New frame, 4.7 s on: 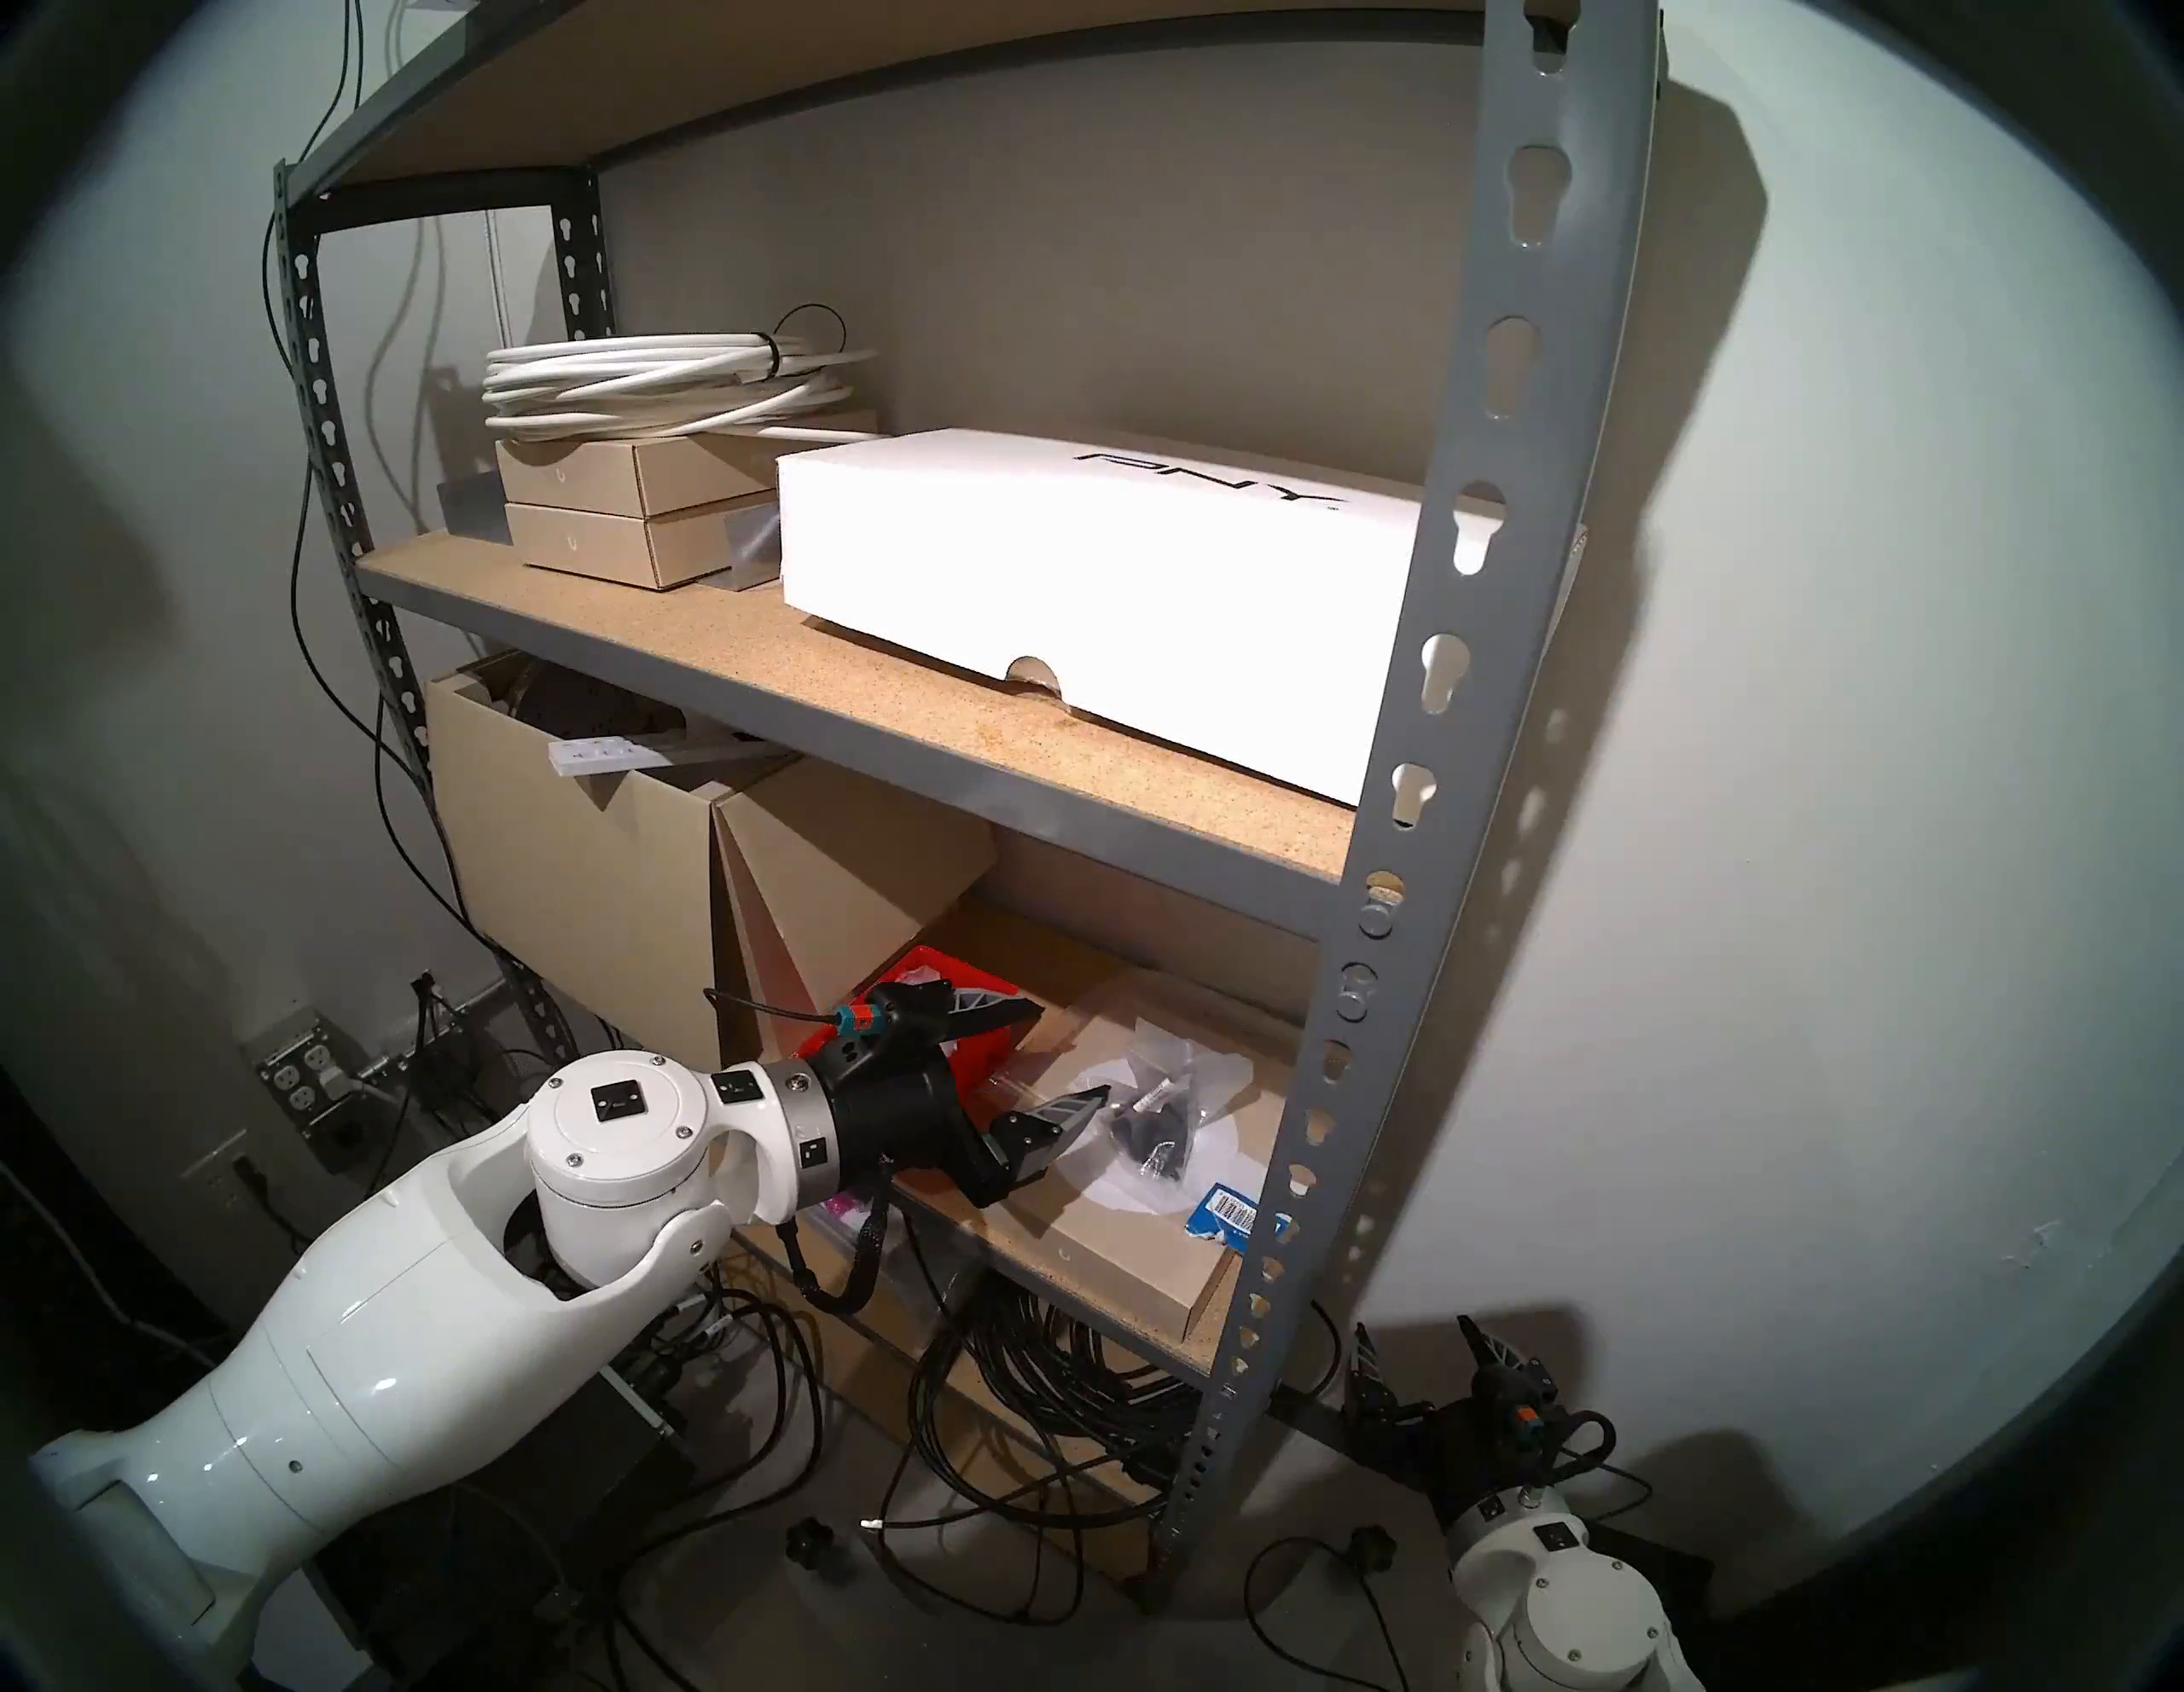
larger clear bag of metal parts: (1164, 1102) (1164, 1102) (1164, 1102) (1164, 1102) (1157, 1088) (1127, 1049) (1054, 1004) (956, 990) (902, 1006) (887, 1025) (888, 1029)
robot's left gripper: (1042, 1012)/(1101, 1082) (1094, 1038)/(1159, 1111) (1100, 1050)/(1164, 1122) (1116, 1071)/(1169, 1132) (1141, 1098)/(1144, 1101) (1112, 1049)/(1114, 1051) (1019, 992)/(1022, 995) (916, 987)/(919, 989) (870, 1007)/(873, 1009) (860, 1018)/(863, 1020) (864, 1028)/(866, 1030)

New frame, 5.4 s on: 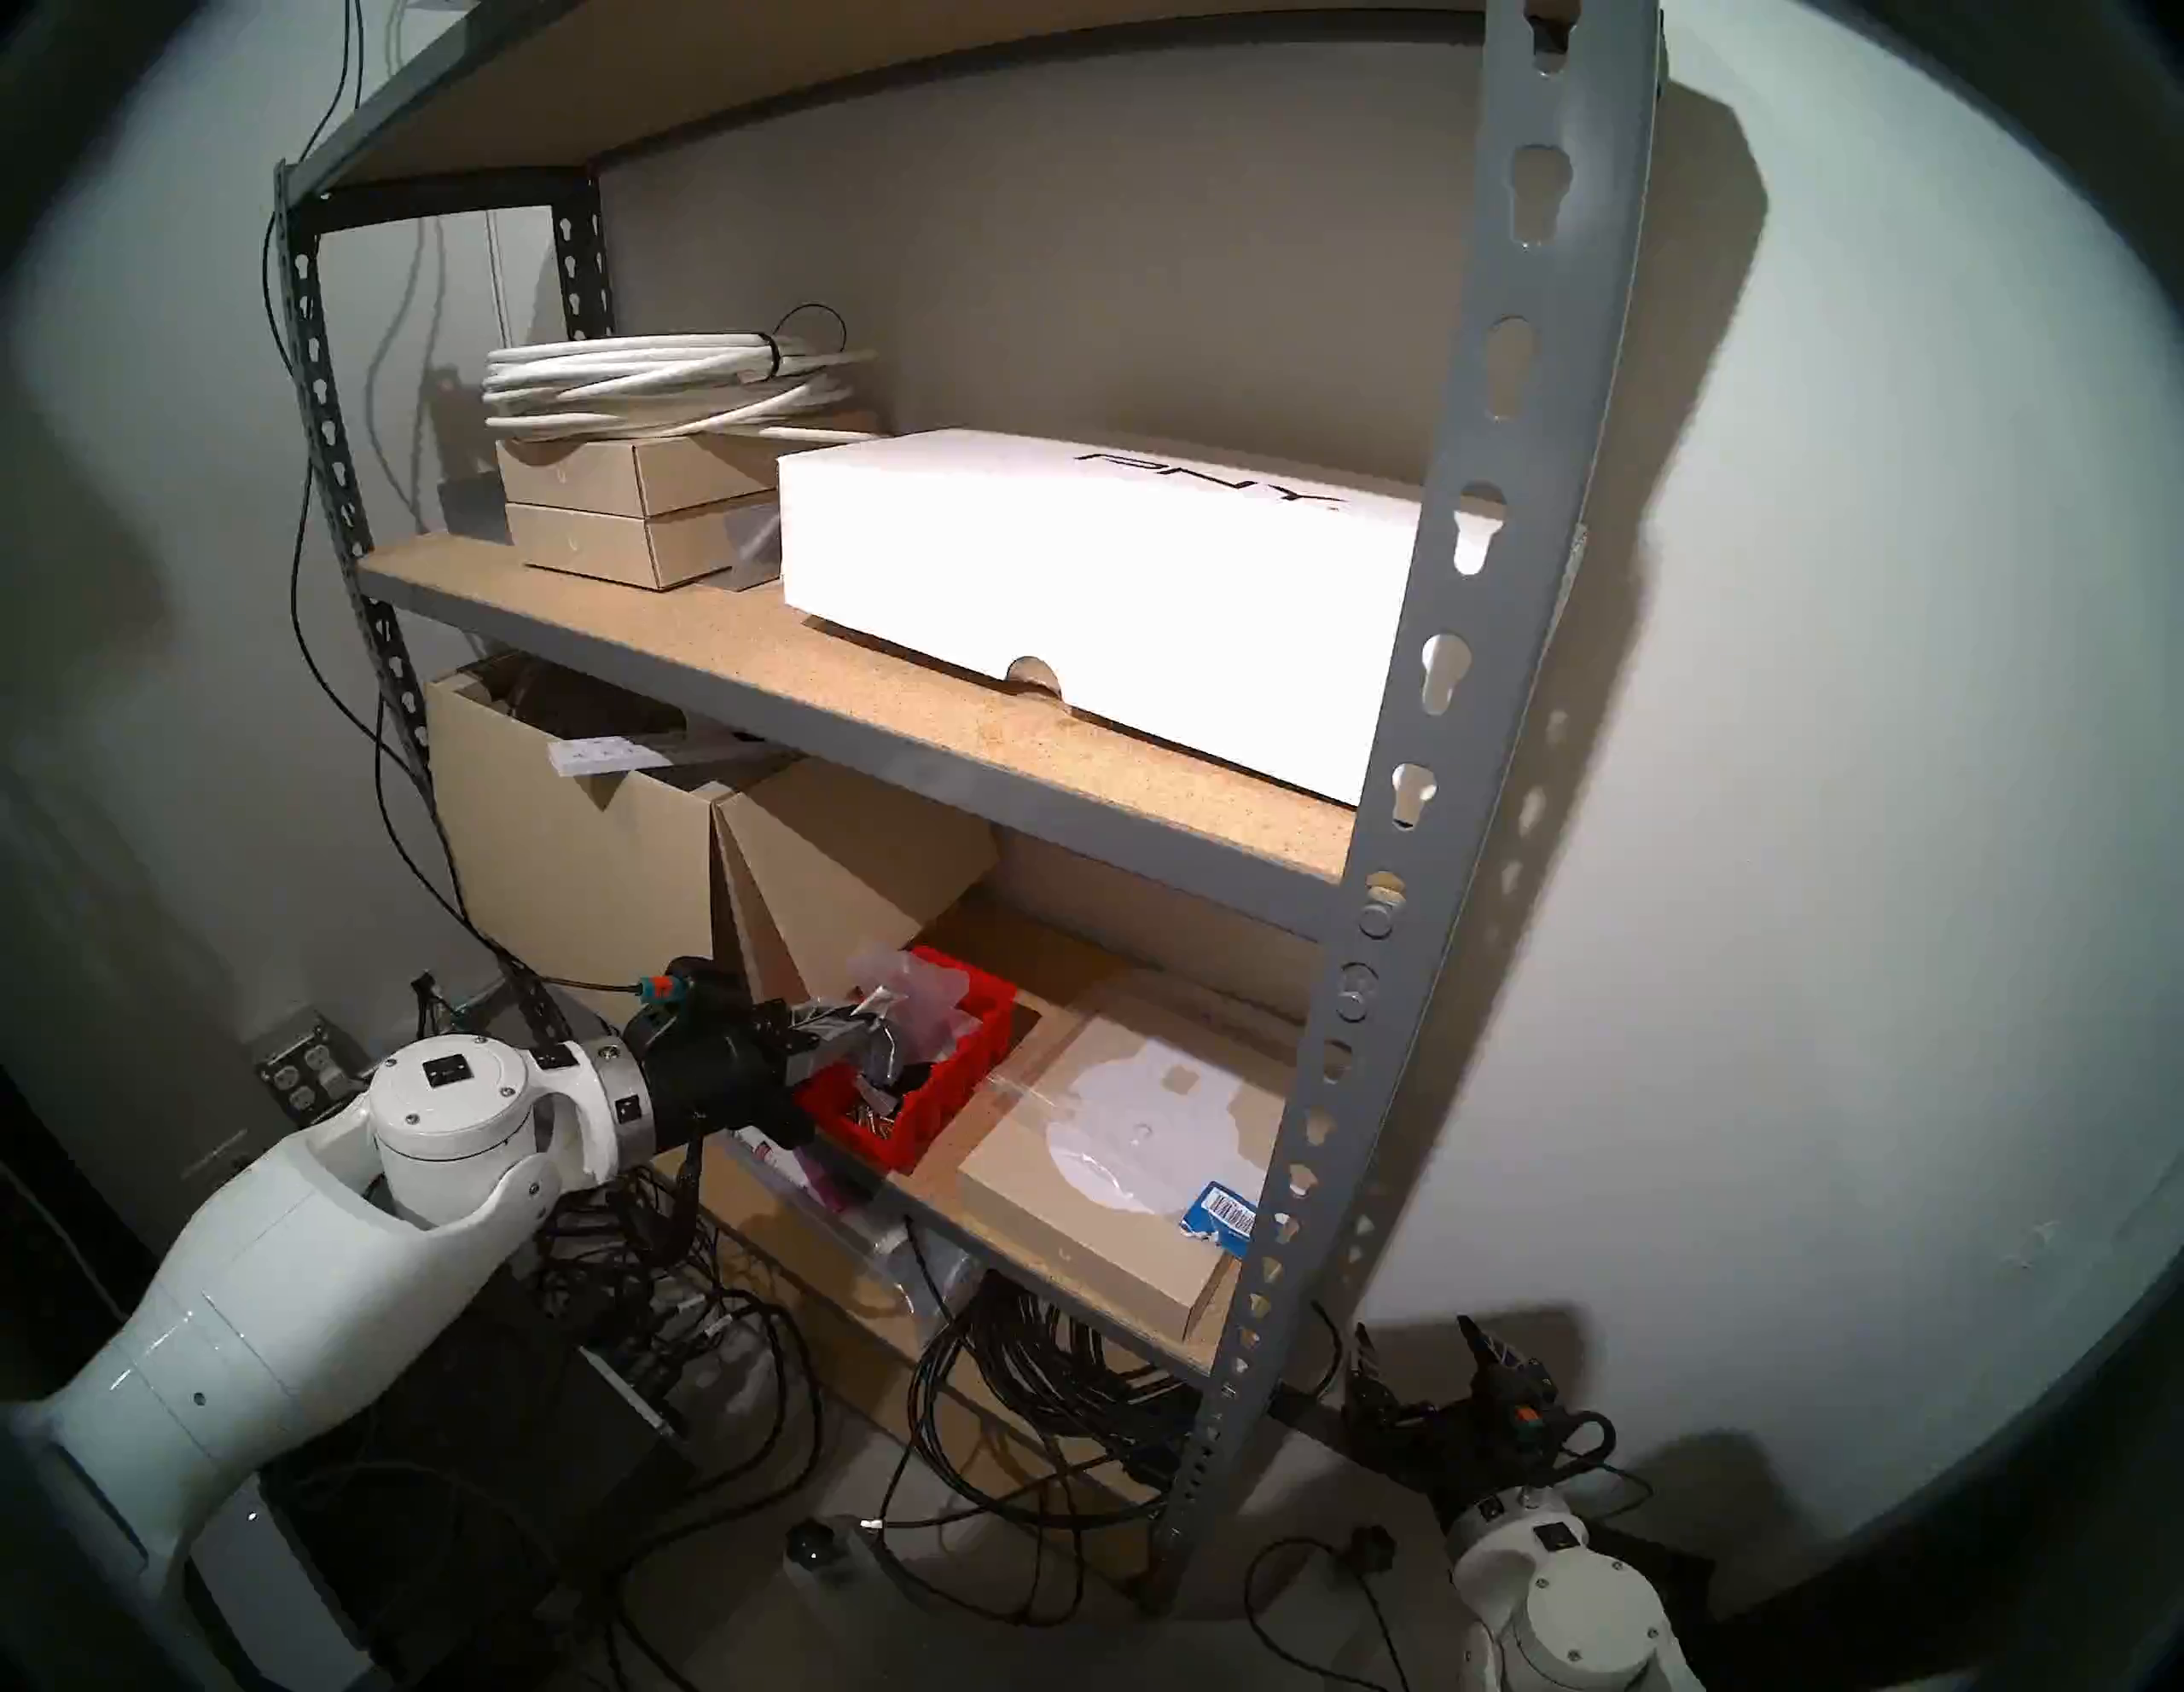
robot's left gripper: (868, 1012)/(871, 1015) (893, 1013)/(896, 1015) (884, 979)/(901, 995) (858, 909)/(908, 952) (864, 965)/(913, 1008) (862, 1017)/(911, 1060) (872, 1046)/(942, 1109) (888, 1052)/(951, 1105) (890, 1048)/(949, 1097) (902, 1039)/(959, 1087) (924, 1046)/(975, 1091)

